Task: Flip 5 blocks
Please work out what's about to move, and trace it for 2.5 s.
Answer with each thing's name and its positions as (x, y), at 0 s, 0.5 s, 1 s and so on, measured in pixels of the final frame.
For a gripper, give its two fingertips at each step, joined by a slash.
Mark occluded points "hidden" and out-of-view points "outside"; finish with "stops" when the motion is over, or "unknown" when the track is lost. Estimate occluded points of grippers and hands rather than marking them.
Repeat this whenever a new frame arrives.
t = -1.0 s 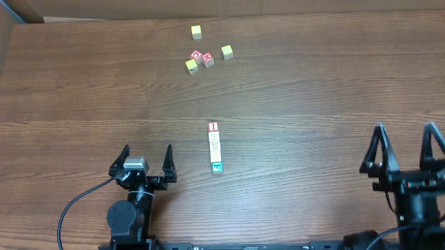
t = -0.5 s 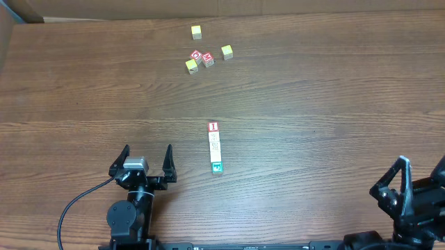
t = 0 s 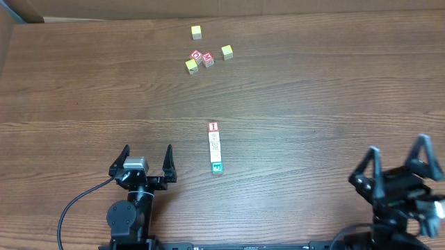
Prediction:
robot's right gripper: (376, 148)/(423, 136) (339, 138)/(378, 129) (320, 145)/(358, 137) stops

